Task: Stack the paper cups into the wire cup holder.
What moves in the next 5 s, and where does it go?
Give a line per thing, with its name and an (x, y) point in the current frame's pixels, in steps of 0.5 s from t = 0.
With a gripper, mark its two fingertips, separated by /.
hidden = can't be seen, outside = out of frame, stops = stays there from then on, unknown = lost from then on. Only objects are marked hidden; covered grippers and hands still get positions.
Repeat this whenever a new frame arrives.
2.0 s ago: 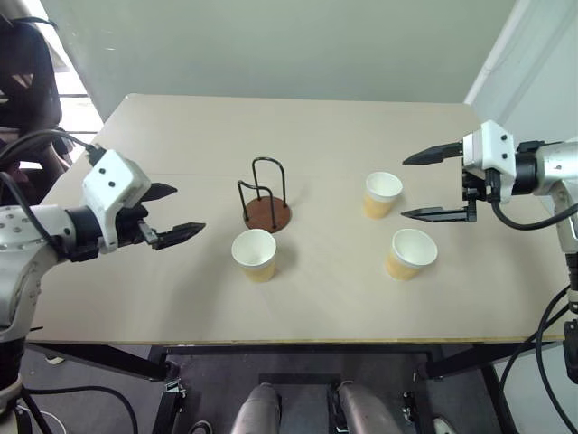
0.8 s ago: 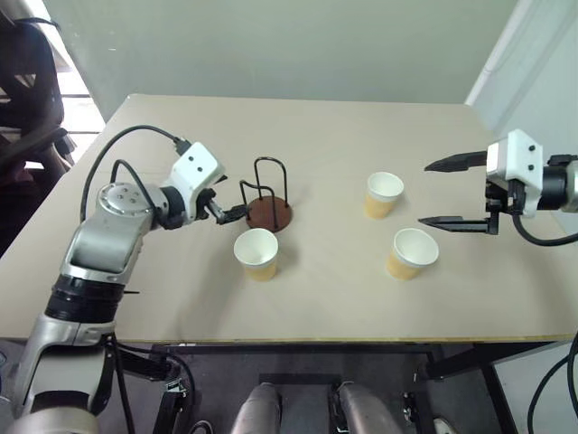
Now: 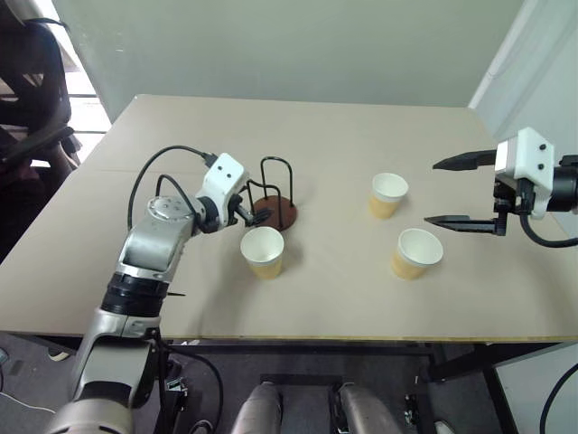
wire cup holder with wooden base: (272, 198) (276, 198) (284, 189) (291, 181) (321, 198) (348, 250) (345, 282) (346, 290) stops
yellow paper cup: (416, 253) (420, 254) (422, 254) (425, 255) (426, 255) stops
yellow paper cup: (387, 195) (391, 196) (394, 196) (396, 196) (397, 196) (399, 196) stops
yellow paper cup: (263, 252) (266, 251) (268, 251) (271, 251) (272, 251) (274, 252) (275, 252) (278, 253) (280, 254) (280, 253) (275, 251)
left gripper: (249, 186)/(273, 211) (256, 189)/(278, 211) (268, 184)/(281, 198) (280, 179)/(284, 184) (310, 193)/(311, 197) (339, 237)/(338, 242) (339, 264)/(336, 270) (342, 272)/(339, 277) (349, 270)/(344, 281) (353, 265)/(344, 291) (342, 250)/(329, 288)
right gripper: (432, 167)/(424, 219) (433, 164)/(424, 216) (433, 165)/(424, 217) (433, 167)/(424, 219) (443, 166)/(431, 218) (456, 164)/(443, 217) (475, 191)/(473, 257) (471, 195)/(468, 265) (467, 190)/(462, 259) (464, 186)/(459, 254) (462, 184)/(457, 251)

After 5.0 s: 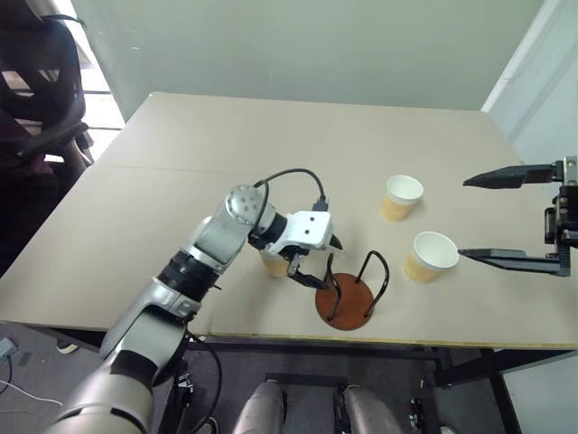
wire cup holder with wooden base: (349, 293) (350, 296) (347, 295) (344, 294) (342, 293) (341, 293) (340, 296) stops
yellow paper cup: (431, 256) (433, 258) (429, 256) (425, 255) (423, 254) (415, 230) (370, 214) (357, 249) (355, 260) (352, 267) (348, 275)
yellow paper cup: (402, 197) (404, 197) (399, 196) (396, 195) (394, 194) (393, 193) (394, 194) (390, 194) stops
yellow paper cup: (275, 251) (273, 242) (269, 242) (266, 242) (264, 242) (262, 242) (260, 244) stops
left gripper: (342, 250)/(329, 288) (322, 222)/(307, 266) (261, 216)/(251, 270) (240, 219)/(237, 274) (232, 214)/(234, 270) (219, 206)/(223, 261) (217, 205)/(220, 259) (219, 210)/(223, 263) (219, 212)/(223, 265) (217, 212)/(221, 266) (213, 214)/(219, 269)
right gripper: (462, 184)/(457, 251) (450, 211)/(448, 269) (440, 239)/(443, 290) (429, 250)/(433, 284) (425, 262)/(426, 272) (430, 237)/(422, 248) (408, 216)/(394, 236) (382, 254)/(374, 269) (375, 266)/(369, 281) (373, 258)/(368, 276) (376, 230)/(372, 256)

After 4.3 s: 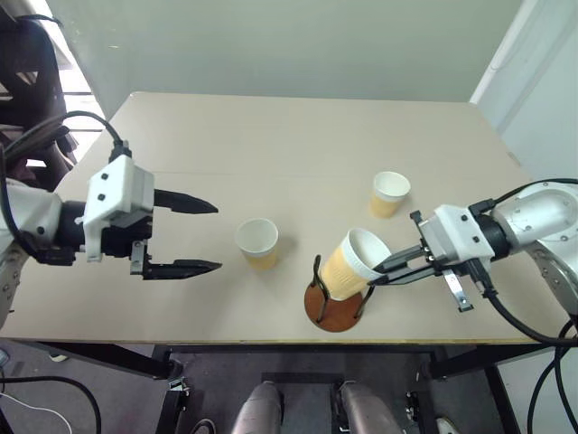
yellow paper cup: (353, 263) (350, 272) (346, 281) (342, 288) (339, 286) stops
yellow paper cup: (389, 194) (389, 194) (388, 194) (387, 194) (372, 203) (357, 211) (346, 237) (347, 254) (346, 259) (342, 261) (339, 268)
left gripper: (219, 211)/(222, 265) (215, 213)/(220, 268) (211, 215)/(218, 271) (204, 216)/(213, 272) (211, 216)/(218, 271) (218, 216)/(222, 270) (221, 217)/(224, 270) (214, 220)/(219, 275) stops
right gripper: (372, 269)/(367, 284) (375, 241)/(371, 264) (378, 213)/(374, 244) (381, 193)/(377, 226) (378, 200)/(367, 231) (376, 208)/(356, 237) (361, 237)/(344, 260) (357, 257)/(344, 278) (354, 264)/(343, 283) (336, 255)/(345, 300) (320, 242)/(344, 305)

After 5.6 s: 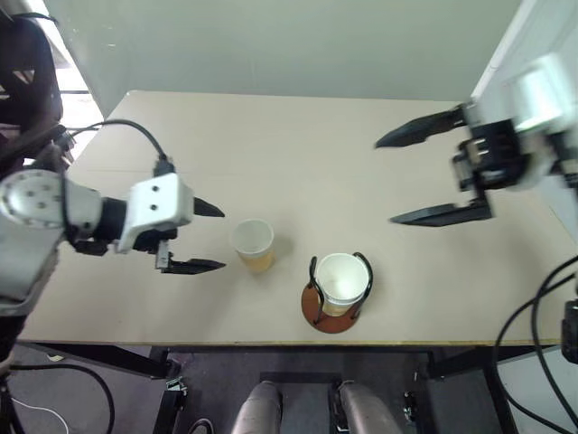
wire cup holder with wooden base: (335, 295) (335, 293) (337, 293) (340, 293) (345, 295) (352, 298) (355, 297) (356, 297) (356, 297) (351, 297) (347, 294)
yellow paper cup: (340, 288) (340, 286) (342, 286) (347, 286) (351, 288) (360, 290) (363, 290) (364, 289) (363, 291) (357, 290) (352, 288)
yellow paper cup: (342, 281) (342, 280) (344, 280) (348, 280) (352, 282) (362, 284) (365, 283) (366, 283) (365, 285) (359, 285) (354, 282)
yellow paper cup: (254, 245) (253, 244) (257, 243) (273, 215) (346, 194) (363, 232) (364, 250) (367, 258) (368, 275) (361, 278) (356, 275)
left gripper: (225, 215)/(227, 264) (250, 225)/(242, 269) (259, 241)/(256, 264) (271, 223)/(277, 235) (339, 200)/(345, 219) (353, 242)/(353, 258) (354, 261)/(352, 275) (356, 269)/(353, 281) (381, 258)/(336, 288) (321, 170)/(300, 216) (219, 186)/(228, 227)
right gripper: (375, 146)/(389, 220) (414, 183)/(421, 253) (426, 194)/(429, 262) (431, 192)/(432, 261) (446, 180)/(442, 249) (459, 184)/(451, 256) (470, 194)/(459, 269) (478, 202)/(465, 278) (478, 201)/(465, 277) (484, 201)/(471, 266) (470, 192)/(460, 246)

